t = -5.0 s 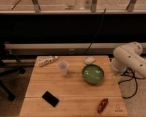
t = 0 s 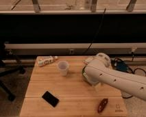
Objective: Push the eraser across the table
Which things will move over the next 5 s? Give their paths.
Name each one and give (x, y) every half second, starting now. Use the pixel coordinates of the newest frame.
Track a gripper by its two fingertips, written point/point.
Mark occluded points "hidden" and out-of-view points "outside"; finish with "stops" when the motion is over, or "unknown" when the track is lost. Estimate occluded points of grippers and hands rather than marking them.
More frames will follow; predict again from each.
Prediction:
robot's right gripper: (97, 92)/(85, 77) (94, 92)/(81, 78) (91, 93)/(78, 80) (89, 94)/(76, 81) (88, 94)/(74, 82) (86, 94)/(72, 83) (84, 94)/(70, 84) (82, 95)/(68, 85) (81, 96)/(66, 86) (79, 96)/(65, 86) (78, 97)/(63, 87)

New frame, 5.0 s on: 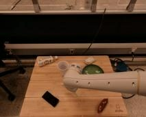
robot's right gripper: (78, 97)/(63, 87) (77, 97)/(62, 88) (76, 98)/(61, 89) (75, 98)/(60, 90) (72, 98)/(61, 91) (71, 98)/(60, 92) (67, 96)/(63, 94) (65, 96)/(62, 94) (64, 97)/(61, 95) (64, 97)/(60, 95) (63, 97)/(59, 95)

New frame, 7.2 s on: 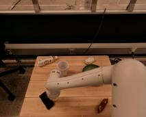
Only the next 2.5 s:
black rectangular eraser: (47, 100) (44, 101) (41, 102) (39, 102) (36, 103) (34, 103)
robot's right gripper: (53, 101)/(52, 101) (49, 103)/(48, 102) (46, 103)/(45, 103) (44, 104)/(43, 104) (41, 104)/(40, 105) (38, 106)/(37, 106)

